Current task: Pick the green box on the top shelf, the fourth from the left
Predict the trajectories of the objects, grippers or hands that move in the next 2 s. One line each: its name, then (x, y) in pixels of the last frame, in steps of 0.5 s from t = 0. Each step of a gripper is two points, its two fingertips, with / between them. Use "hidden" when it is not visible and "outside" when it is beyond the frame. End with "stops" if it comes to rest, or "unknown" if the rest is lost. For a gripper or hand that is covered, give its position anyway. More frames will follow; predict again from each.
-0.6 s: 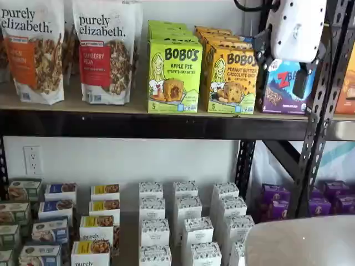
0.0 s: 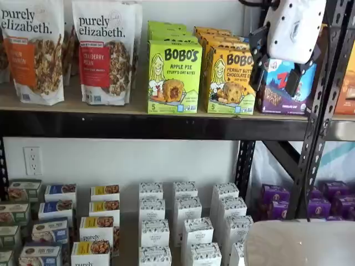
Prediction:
white robot gripper with black fingers: (255, 90)/(291, 96) (247, 85)/(283, 91) (233, 78)/(268, 86) (221, 70)/(255, 77) (213, 64)/(247, 71)

